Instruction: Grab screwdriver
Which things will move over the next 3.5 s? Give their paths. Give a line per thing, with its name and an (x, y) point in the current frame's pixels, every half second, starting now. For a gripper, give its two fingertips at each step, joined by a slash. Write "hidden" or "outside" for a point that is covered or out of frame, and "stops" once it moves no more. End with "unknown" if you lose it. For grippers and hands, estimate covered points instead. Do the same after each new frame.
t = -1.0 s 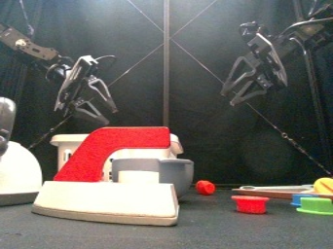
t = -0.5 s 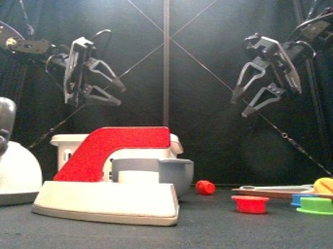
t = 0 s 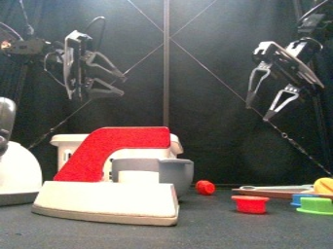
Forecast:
left gripper: (125, 80)/(123, 94) (120, 85)/(118, 99) (119, 86)/(117, 100) (118, 88)/(116, 102) stops
right gripper: (248, 108)/(265, 121) (291, 112)/(302, 117) outside outside outside outside outside outside

